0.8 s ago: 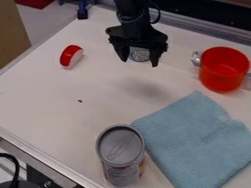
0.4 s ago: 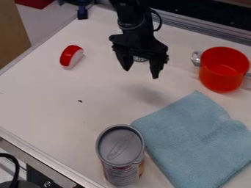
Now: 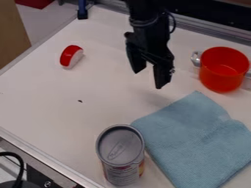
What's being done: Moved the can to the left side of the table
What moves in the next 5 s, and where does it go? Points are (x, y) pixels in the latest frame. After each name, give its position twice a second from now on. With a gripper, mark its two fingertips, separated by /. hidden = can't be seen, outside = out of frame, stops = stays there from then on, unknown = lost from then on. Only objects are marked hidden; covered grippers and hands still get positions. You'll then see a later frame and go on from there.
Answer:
peach can with silver lid: (121, 154) (121, 154) (121, 154) (113, 156) (106, 156) (96, 145) (89, 129) (84, 104) (84, 93) (84, 90) (84, 90)
black robot gripper: (136, 73)/(159, 88) (152, 95)/(159, 116) (168, 118)/(160, 144) (163, 131)/(149, 159) (156, 144)/(137, 175) (139, 143)/(116, 168) (126, 133)/(100, 152) (118, 109)/(91, 125) (115, 95)/(91, 111) (132, 90)/(114, 110) (162, 83)/(154, 105)

